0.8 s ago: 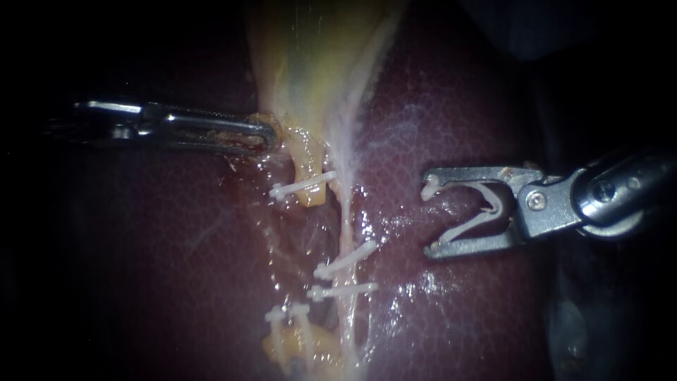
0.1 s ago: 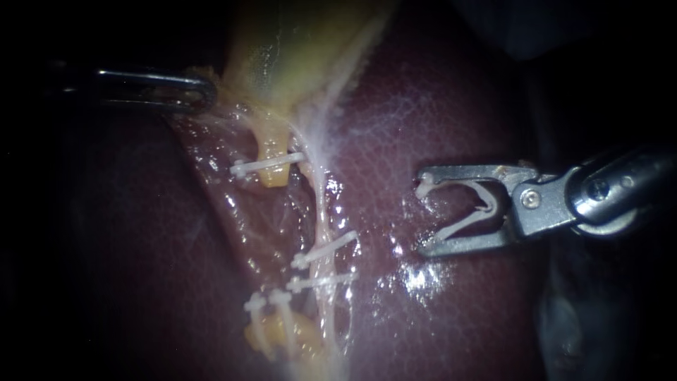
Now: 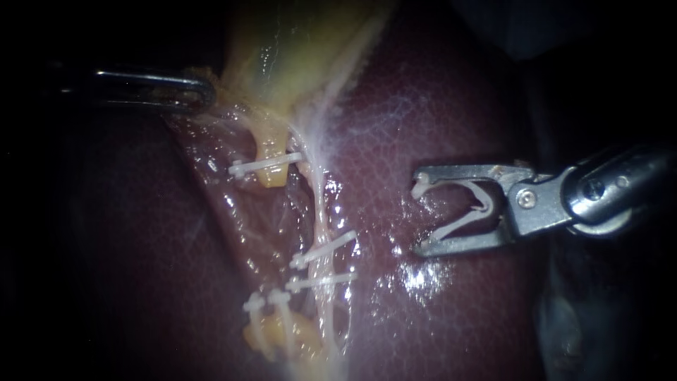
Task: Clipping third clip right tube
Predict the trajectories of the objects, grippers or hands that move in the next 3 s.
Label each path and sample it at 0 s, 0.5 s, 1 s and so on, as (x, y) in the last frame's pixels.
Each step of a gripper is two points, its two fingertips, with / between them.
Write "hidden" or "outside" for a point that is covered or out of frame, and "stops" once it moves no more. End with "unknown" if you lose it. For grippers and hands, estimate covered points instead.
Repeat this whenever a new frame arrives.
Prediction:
white surgical clip: (456, 207) (405, 210) (364, 215) (327, 217) (311, 211) (310, 200) (309, 189)
right gripper: (415, 174)/(415, 250) (372, 183)/(365, 247) (334, 193)/(326, 249) (298, 200)/(293, 244) (281, 198)/(277, 231) (278, 192)/(275, 216) (275, 185)/(273, 201)

